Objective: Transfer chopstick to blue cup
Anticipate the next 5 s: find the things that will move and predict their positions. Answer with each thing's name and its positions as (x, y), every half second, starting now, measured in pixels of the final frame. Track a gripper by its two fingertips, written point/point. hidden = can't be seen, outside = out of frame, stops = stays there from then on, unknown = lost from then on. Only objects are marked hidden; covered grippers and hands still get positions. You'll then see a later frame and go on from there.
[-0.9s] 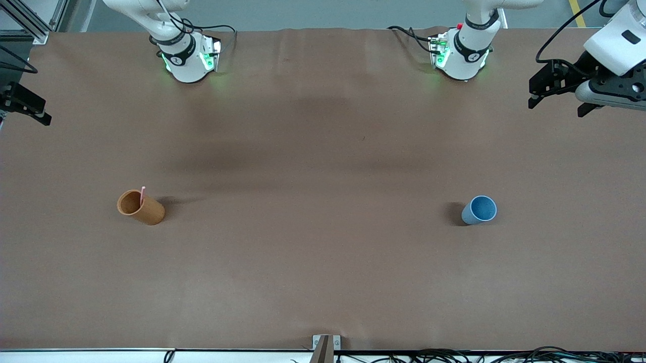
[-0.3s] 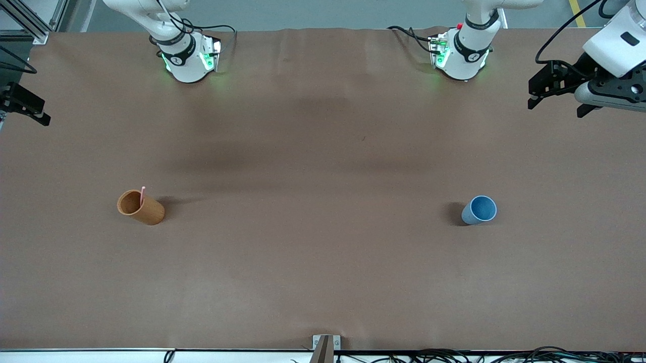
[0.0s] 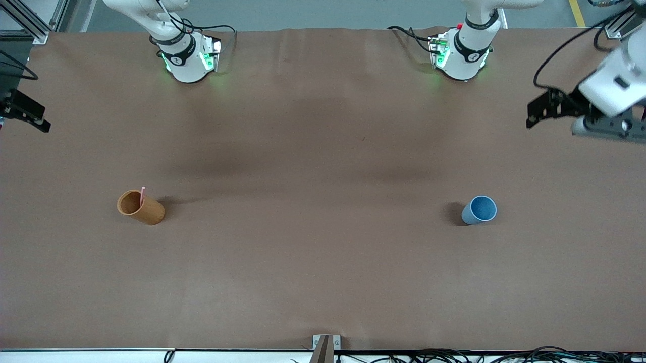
blue cup: (479, 211) (479, 211) (479, 212) (477, 214) (475, 217) (401, 202) (351, 193) (342, 195) (333, 196) stops
pink chopstick: (142, 200) (142, 200) hidden hidden hidden hidden hidden hidden hidden hidden (126, 186)
robot's left gripper: (530, 124)/(572, 130) (502, 190)/(534, 193) (483, 210)/(511, 212) (485, 212)/(493, 213) (489, 219)/(490, 219) (410, 203)/(411, 202) (349, 190)/(350, 189) (339, 194)/(341, 194) (343, 206)/(362, 199) (417, 207)/(453, 203) (506, 181)/(548, 184)
robot's right gripper: (1, 130)/(47, 129) (47, 183)/(87, 180) (100, 199)/(134, 193) (117, 198)/(148, 191) (129, 197)/(150, 191) (132, 194)/(145, 190) (130, 195)/(141, 192) (131, 197)/(141, 194) (134, 199)/(142, 197) (131, 199)/(134, 198) (99, 175)/(103, 174)

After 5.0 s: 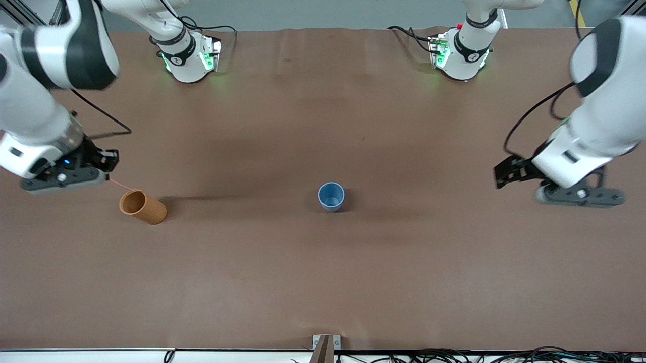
pink chopstick: (124, 187) (150, 181) (243, 192) (272, 190) (302, 188) (320, 187) stops
robot's left gripper: (499, 185)/(540, 188) (528, 122)/(575, 127) stops
robot's right gripper: (101, 178)/(105, 177) (129, 166)/(134, 165) (224, 176)/(228, 176) (293, 173)/(297, 172) (307, 172)/(310, 172) (313, 176)/(317, 176) (321, 182)/(326, 182) (306, 186)/(333, 185) (227, 191)/(264, 195) (93, 178)/(133, 184) (12, 147)/(56, 152)

